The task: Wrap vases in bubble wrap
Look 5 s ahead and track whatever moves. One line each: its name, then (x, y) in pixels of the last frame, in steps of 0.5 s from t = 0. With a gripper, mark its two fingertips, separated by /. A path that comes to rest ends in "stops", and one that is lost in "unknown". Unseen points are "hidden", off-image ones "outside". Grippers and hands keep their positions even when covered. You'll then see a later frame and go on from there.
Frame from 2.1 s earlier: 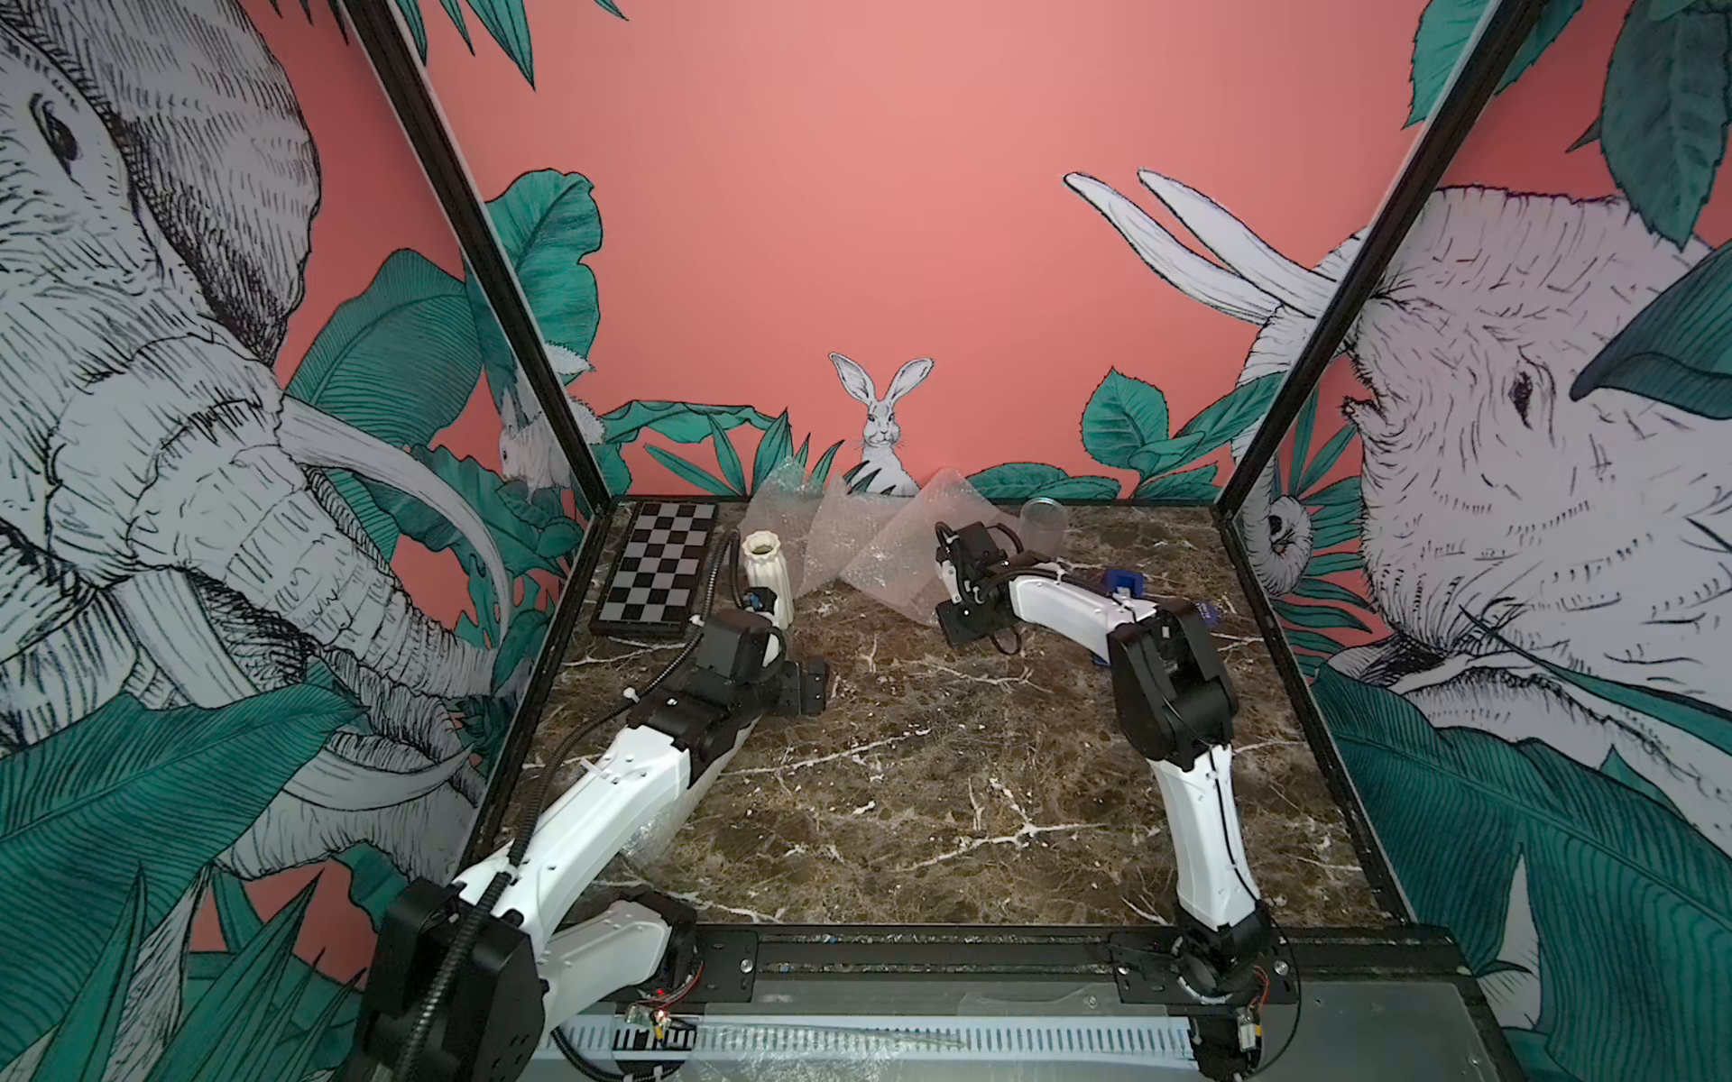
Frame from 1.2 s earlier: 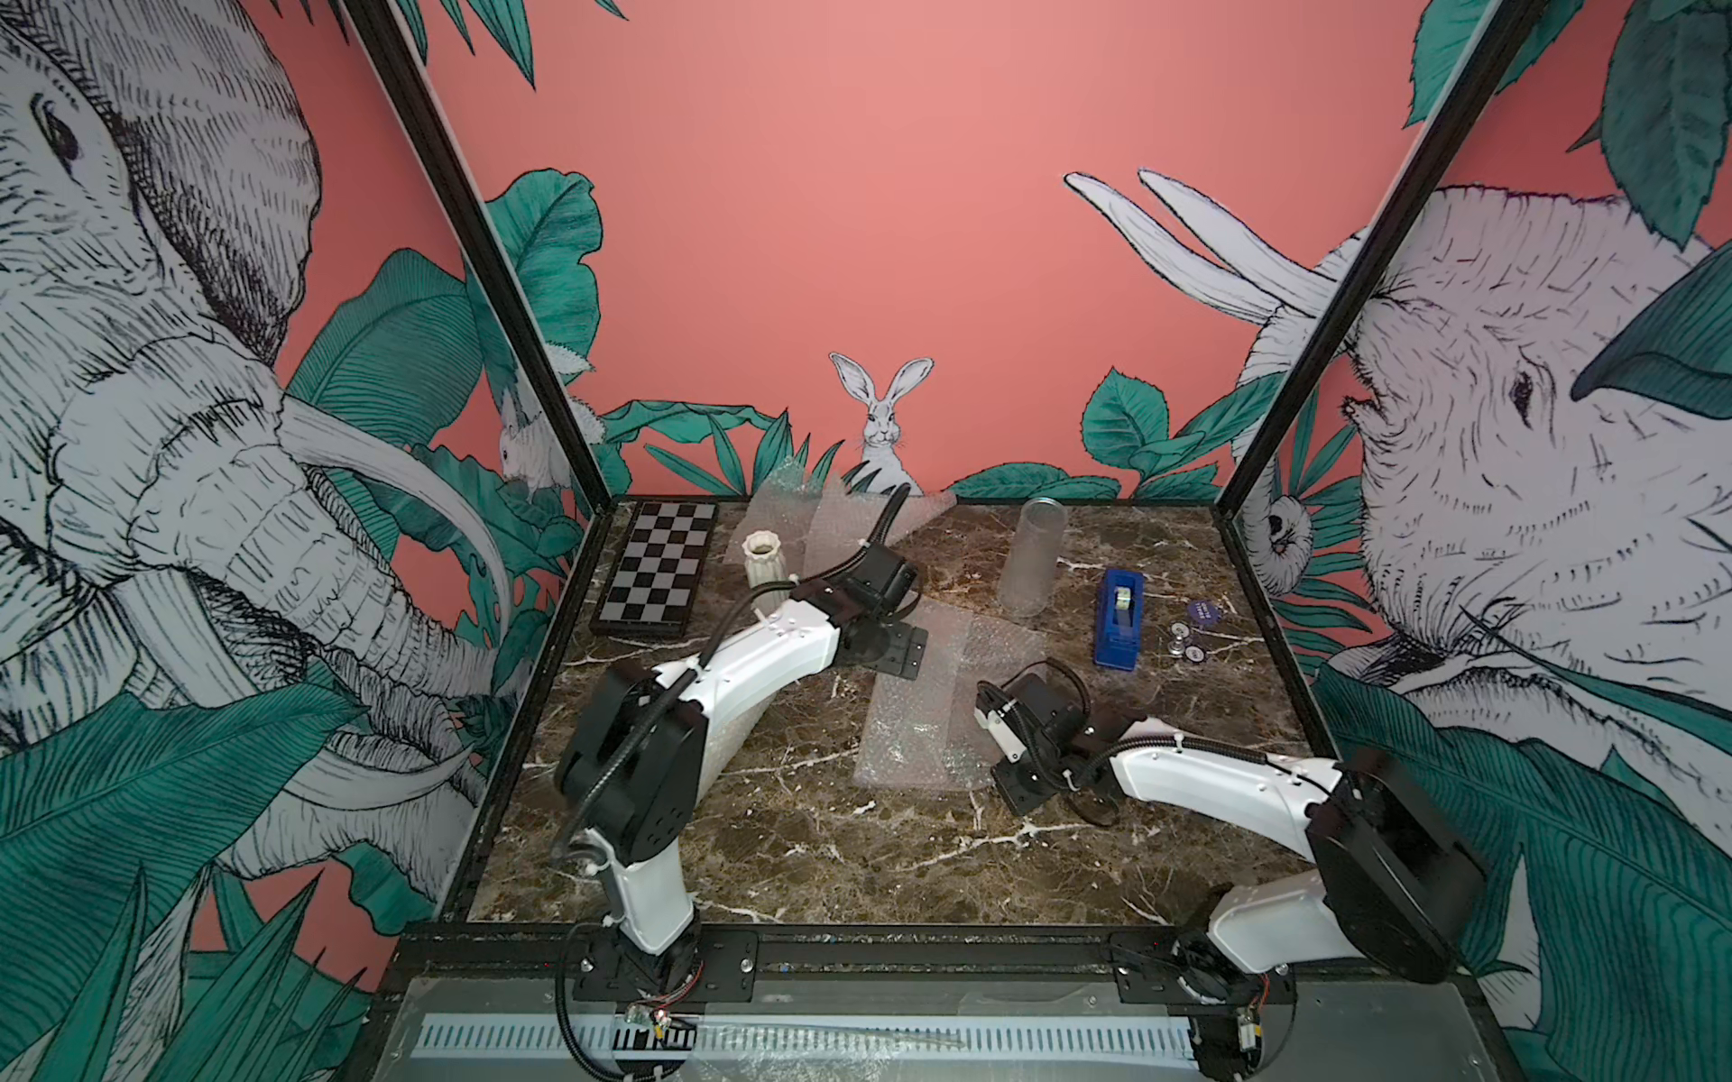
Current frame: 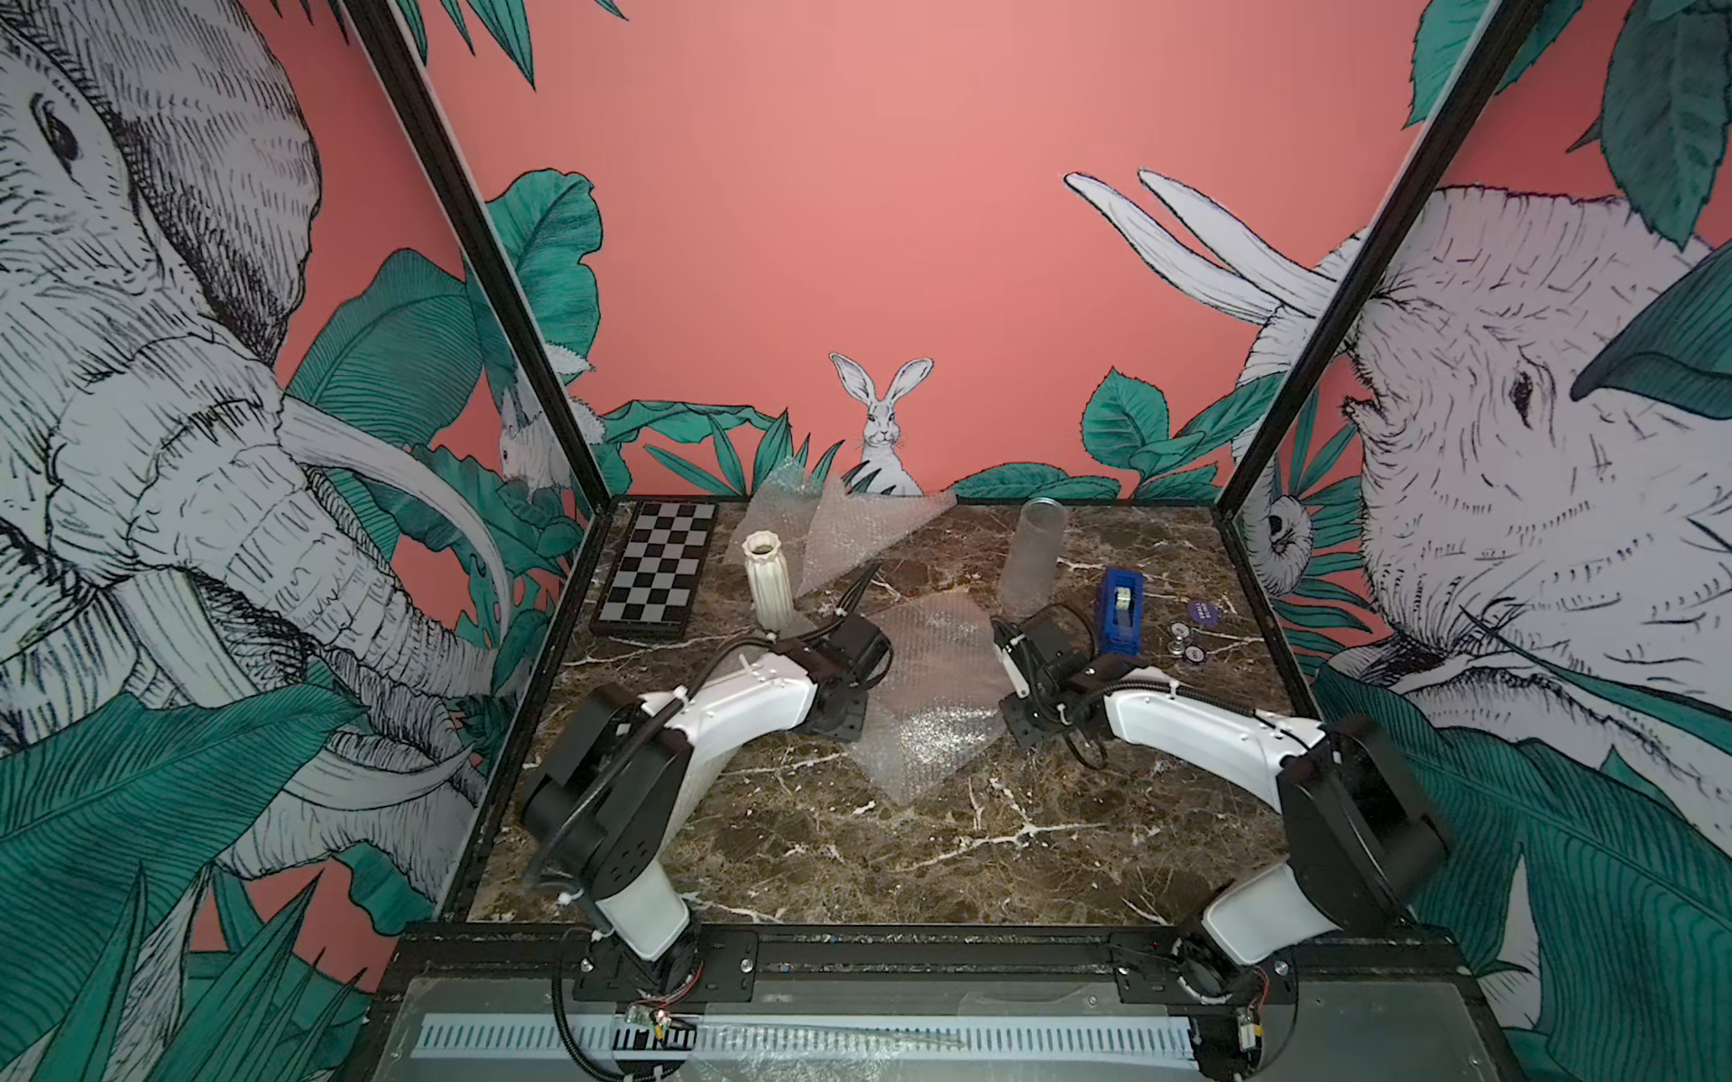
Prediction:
bubble wrap sheet: (928, 692) (918, 690) (911, 694) (927, 708) (932, 718) (906, 712) stops
robot's left gripper: (816, 717)/(840, 720) (794, 643)/(836, 646) (834, 654)/(872, 662) (841, 732)/(877, 742) (834, 713)/(876, 721) (824, 734)/(862, 742) (830, 798)/(870, 806) (861, 756)/(905, 764) (795, 668)/(858, 679) (770, 665)/(840, 679) (784, 680)/(850, 695)
robot's right gripper: (1017, 717)/(1030, 712) (1016, 699)/(1045, 691) (974, 733)/(1004, 725) (1000, 689)/(1029, 685) (1015, 684)/(1047, 679) (1003, 723)/(1032, 721) (974, 673)/(1004, 666) (1001, 626)/(1050, 613) (1017, 584)/(1075, 569) (1006, 563)/(1060, 550) (1009, 547)/(1049, 539)

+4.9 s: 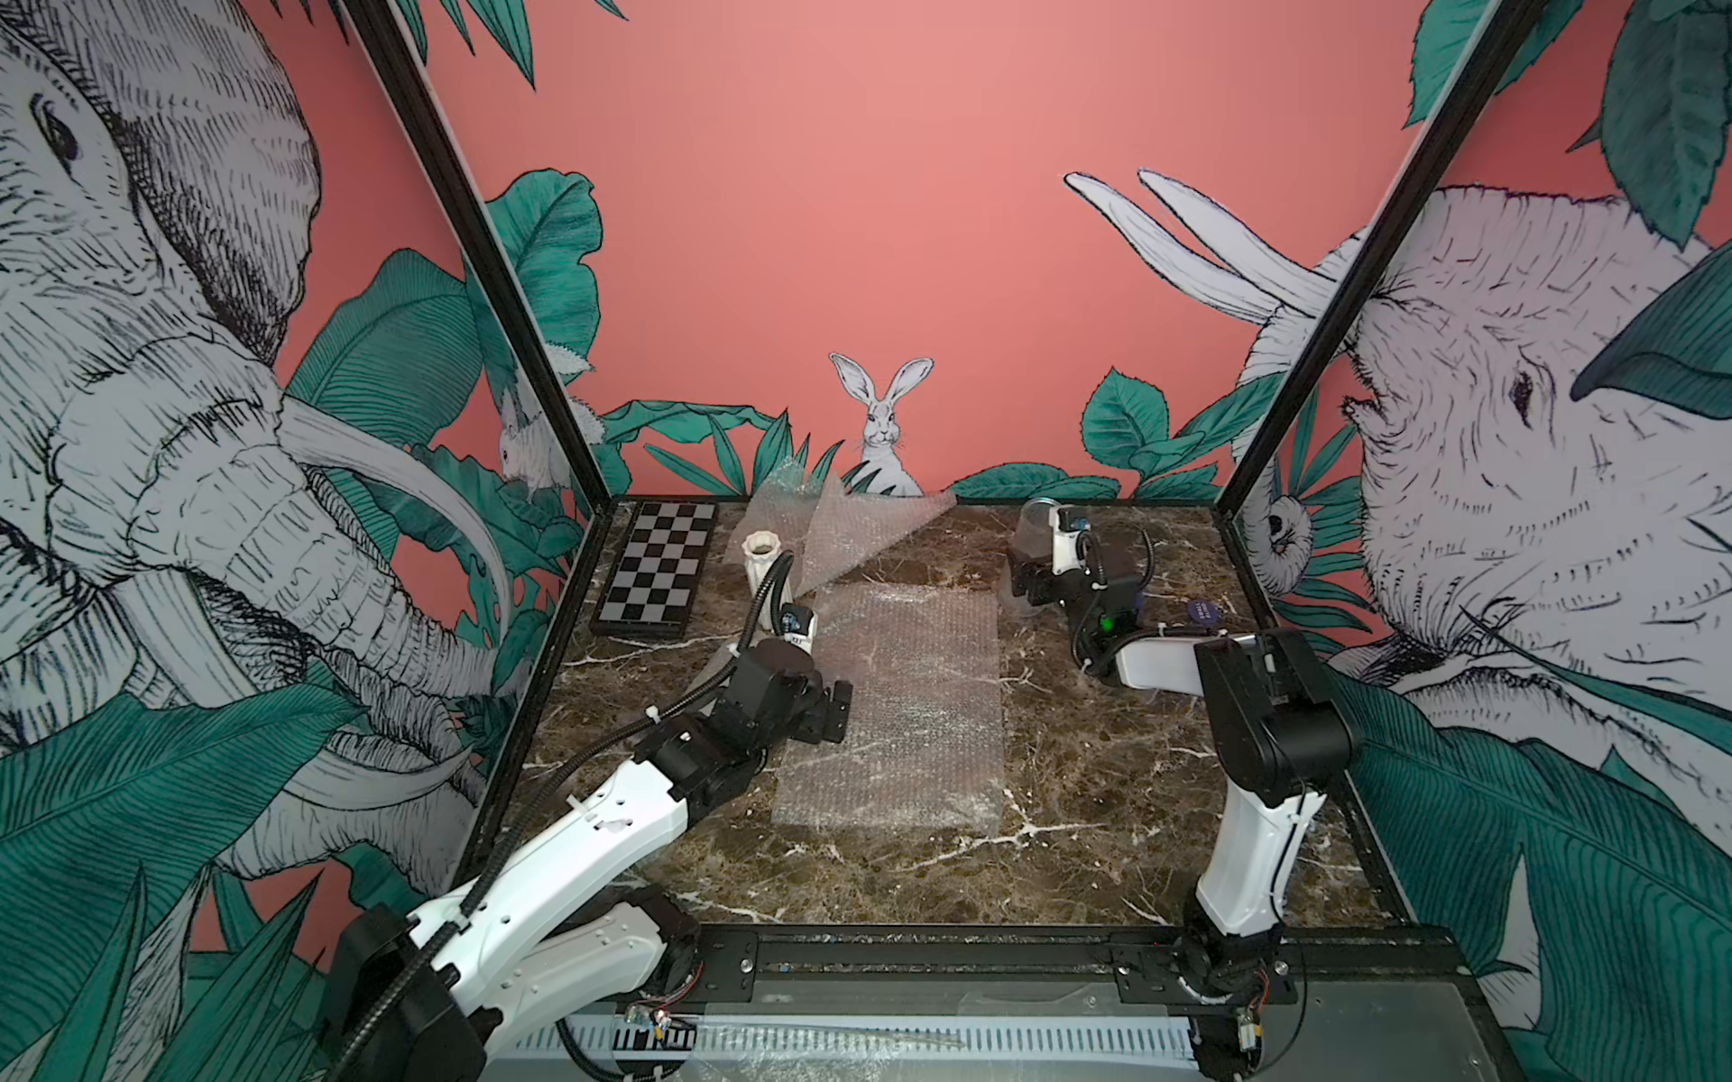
clear glass vase: (1034, 555) (1031, 560) (1049, 572) (1026, 648) (987, 717) (954, 749) stops
robot's left gripper: (776, 671)/(845, 686) (814, 740)/(872, 751) (861, 734)/(917, 746) (858, 698)/(918, 709) (762, 684)/(829, 682) (749, 691)/(818, 688) (751, 704)/(818, 701) (804, 709)/(863, 712) (839, 691)/(897, 698) (858, 679)/(914, 690) (878, 681)/(932, 695)
robot's right gripper: (1008, 549)/(1053, 541) (1014, 549)/(1050, 542) (1044, 555)/(1084, 547) (1007, 648)/(1045, 625) (975, 726)/(1003, 686) (941, 762)/(953, 714) (921, 785)/(921, 736) (933, 781)/(944, 721) (954, 821)/(959, 784) (964, 806)/(964, 797) (961, 774)/(961, 774)

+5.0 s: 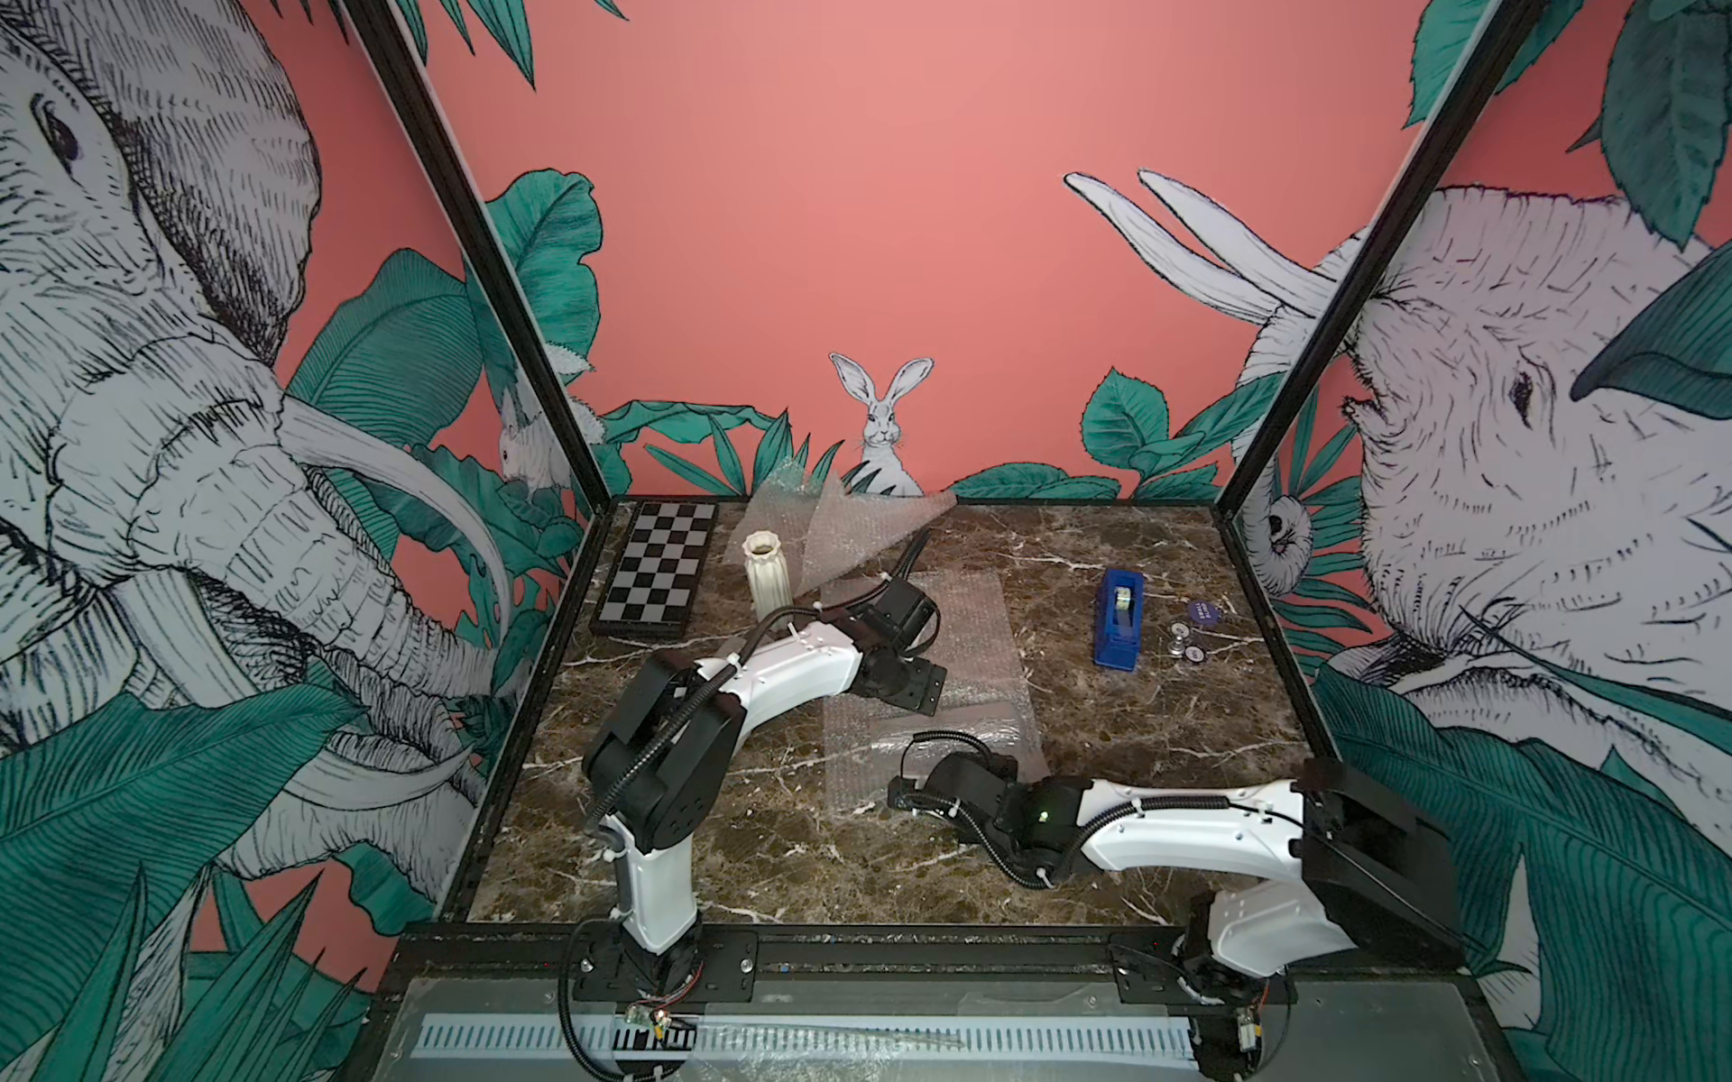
bubble wrap sheet: (926, 690) (926, 682) (922, 675) (919, 669) (917, 665) (915, 661) stops
clear glass vase: (947, 752) (942, 747) (934, 737) (927, 728) (922, 721) (921, 716) (920, 711) (920, 707) (920, 703) stops
robot's left gripper: (878, 681)/(932, 695) (881, 684)/(932, 698) (883, 675)/(933, 689) (883, 668)/(933, 681) (853, 643)/(908, 654) (815, 686)/(872, 694) (842, 698)/(897, 703) (842, 699)/(898, 703) (839, 692)/(895, 695) (834, 681)/(890, 683) (836, 667)/(891, 669)
robot's right gripper: (961, 774)/(961, 774) (960, 748)/(960, 748) (953, 725)/(957, 715) (952, 708)/(958, 695) (948, 697)/(955, 685) (941, 686)/(951, 673) (939, 676)/(949, 663) (941, 669)/(955, 652) (950, 706)/(974, 657) (941, 721)/(951, 665) (944, 705)/(951, 650)

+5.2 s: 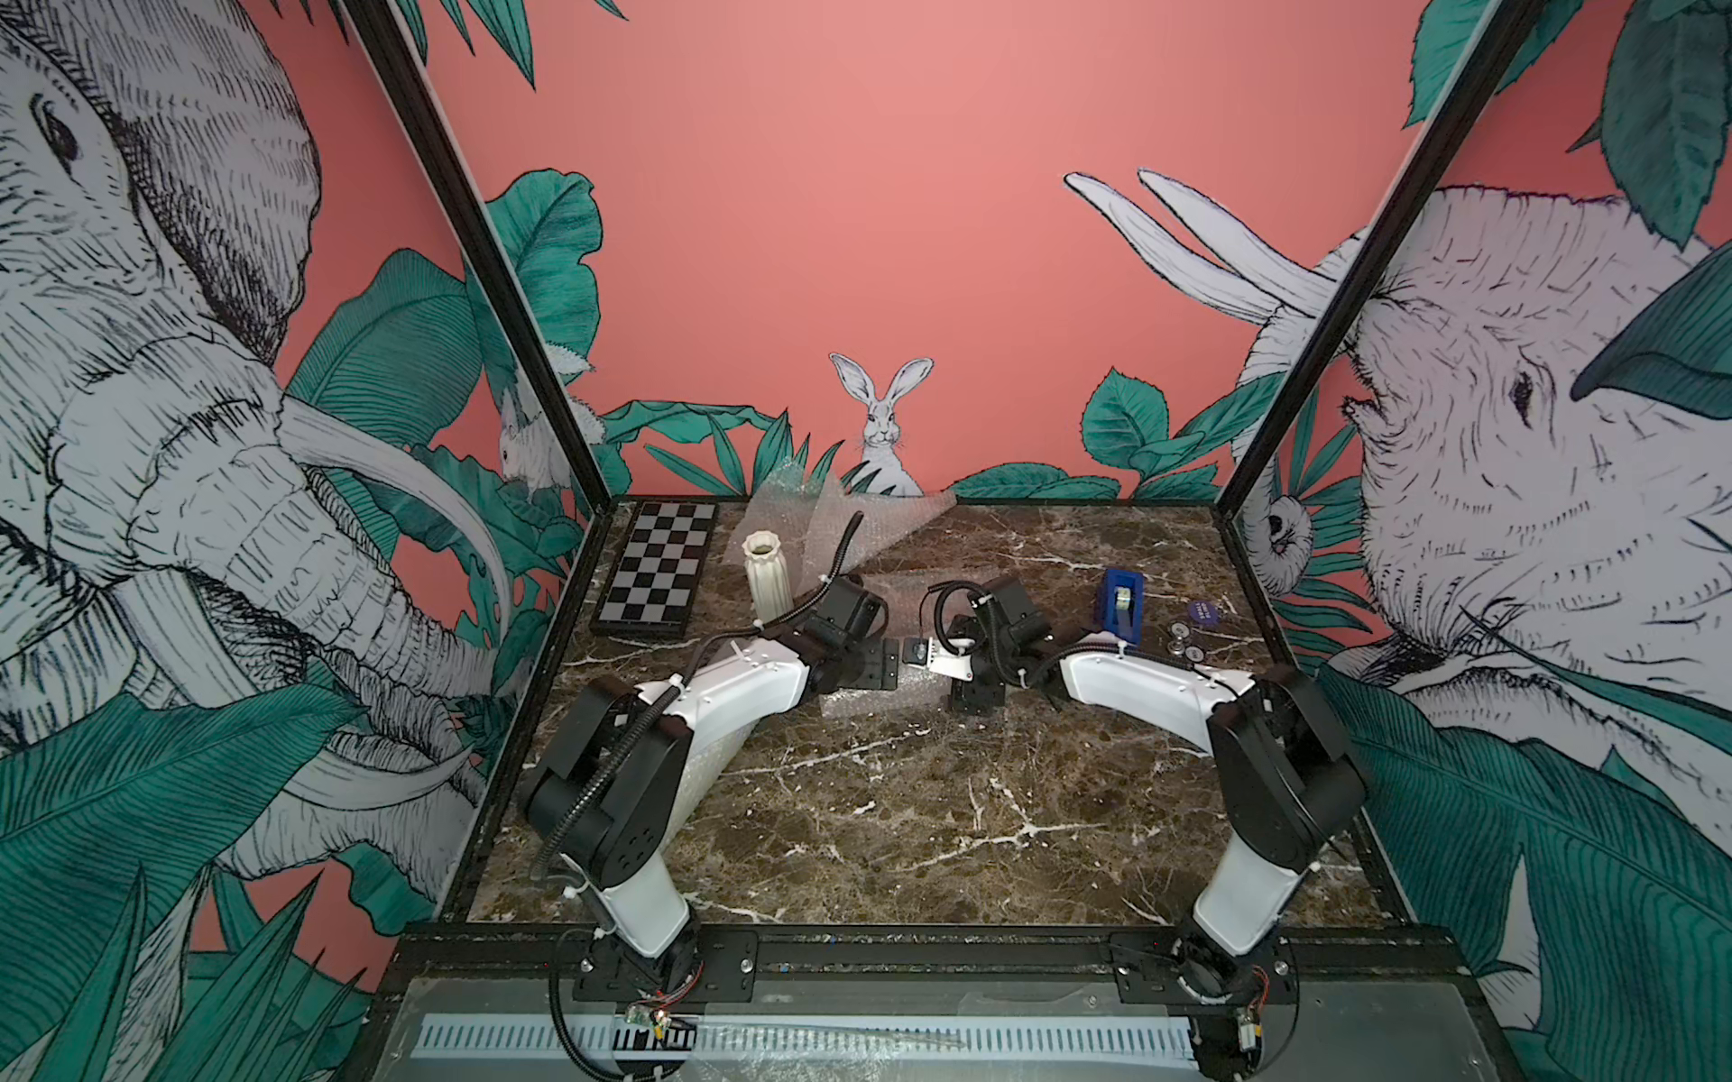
bubble wrap sheet: (915, 646) (918, 657) (920, 657) (940, 666) (961, 675) (958, 686) (947, 692) stops
robot's left gripper: (834, 662)/(889, 663) (834, 641)/(888, 642) (831, 637)/(886, 636) (805, 624)/(865, 619) (804, 651)/(863, 644) (830, 650)/(887, 642) (852, 646)/(903, 638) (861, 645)/(907, 639) (864, 643)/(910, 638) stops
robot's right gripper: (943, 699)/(949, 644) (944, 684)/(947, 632) (944, 684)/(945, 636) (933, 702)/(949, 659) (923, 696)/(957, 671) (909, 688)/(945, 688) (903, 686)/(928, 699) (915, 687)/(946, 706) (941, 711)/(986, 722) (902, 719)/(958, 705) (901, 726)/(953, 719)

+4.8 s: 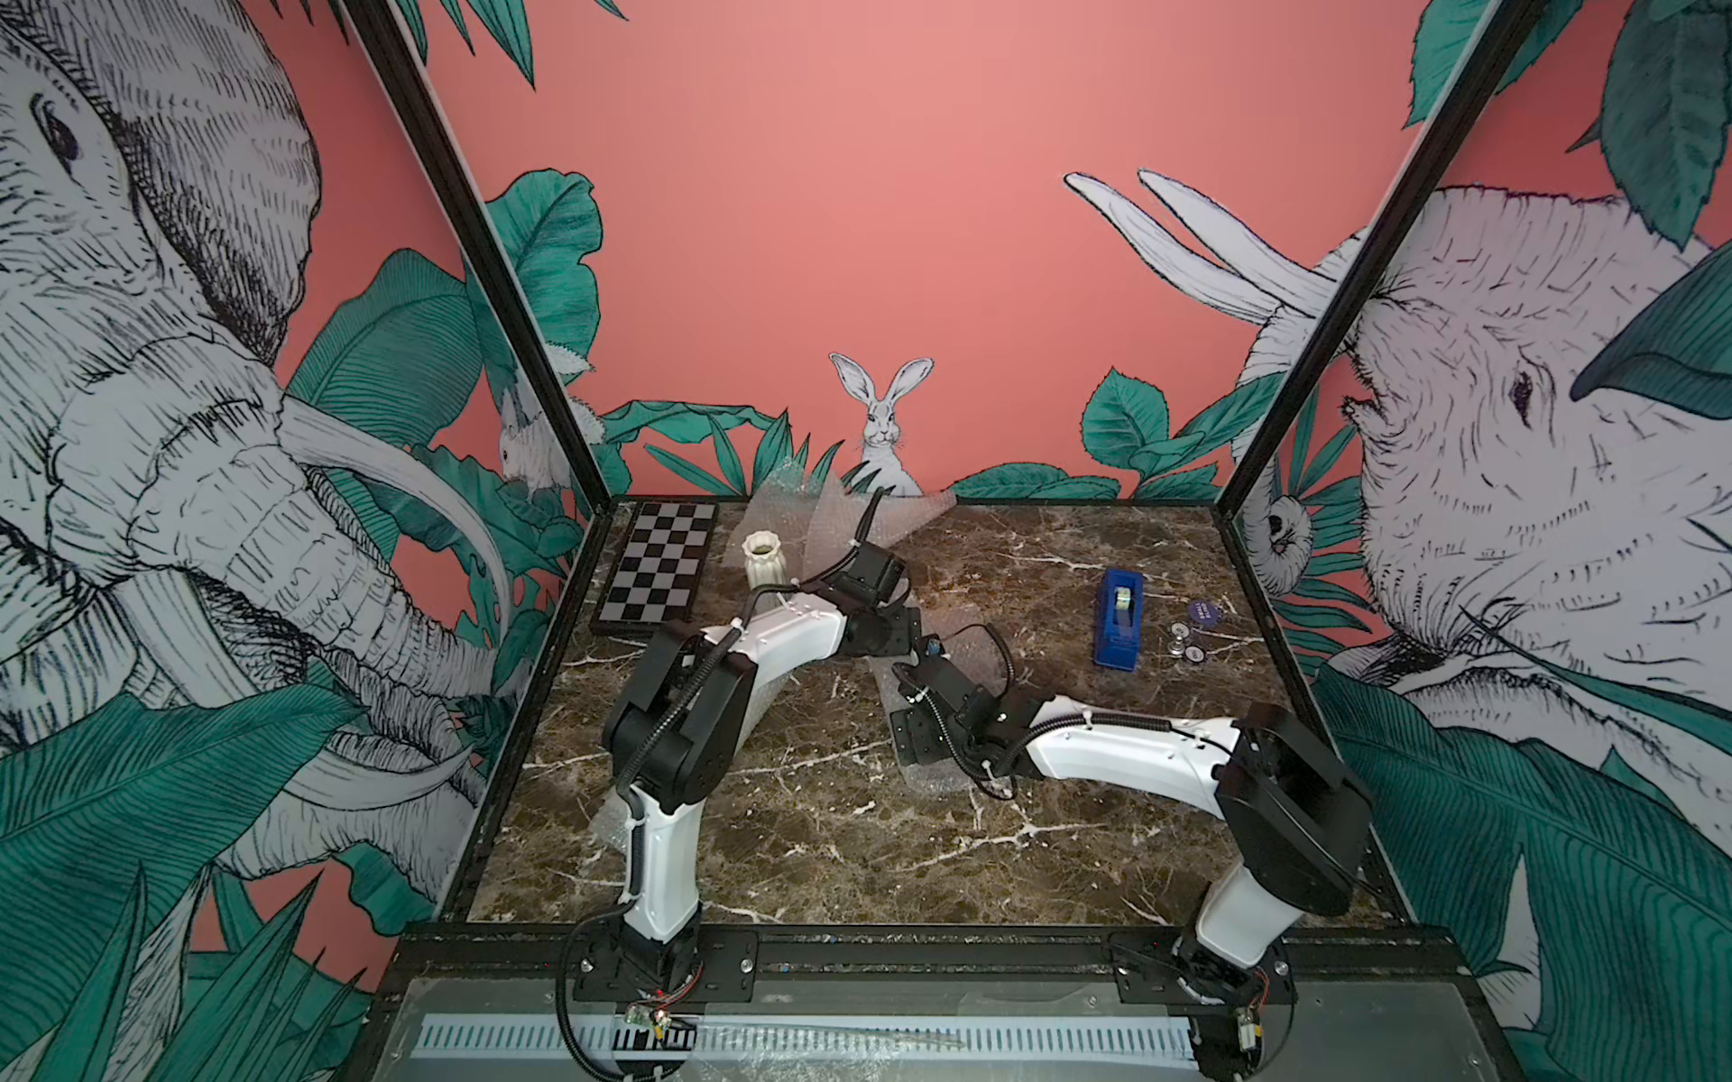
robot's right gripper: (899, 727)/(953, 714) (915, 715)/(956, 721) (922, 707)/(949, 722) (927, 705)/(956, 723) (940, 701)/(986, 714) (905, 721)/(965, 706) (910, 728)/(962, 717) (921, 713)/(958, 723) (923, 711)/(961, 725) (984, 692)/(1013, 706) (971, 683)/(983, 692)

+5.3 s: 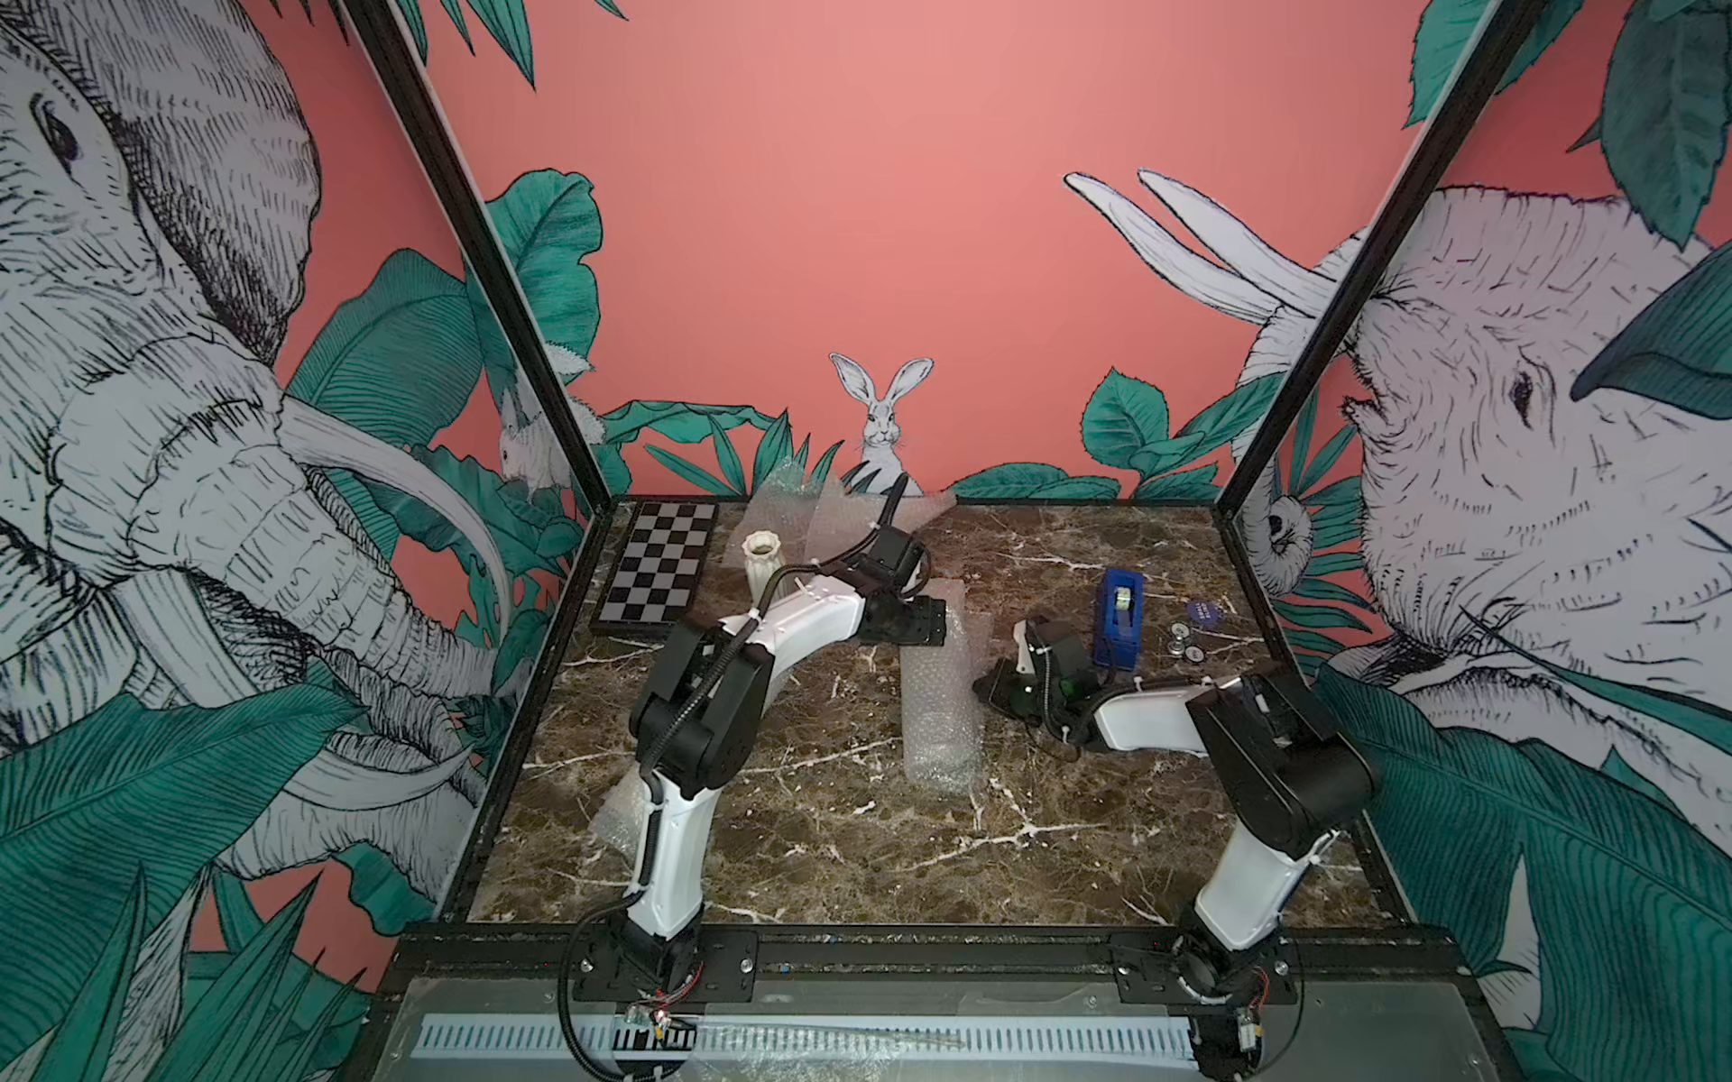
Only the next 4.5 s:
bubble wrap sheet: (942, 690) (939, 689) (935, 687) (929, 686) (926, 684) (915, 684) stops
clear glass vase: (939, 709) (938, 707) (935, 705) (929, 702) (926, 701) (915, 701) (906, 701) stops
robot's right gripper: (974, 686)/(974, 686) (964, 664)/(964, 664) (949, 662)/(949, 662) (944, 660)/(945, 660) (938, 657)/(938, 657) (934, 654)/(934, 654) (934, 654)/(934, 654) (927, 657)/(927, 657) stops

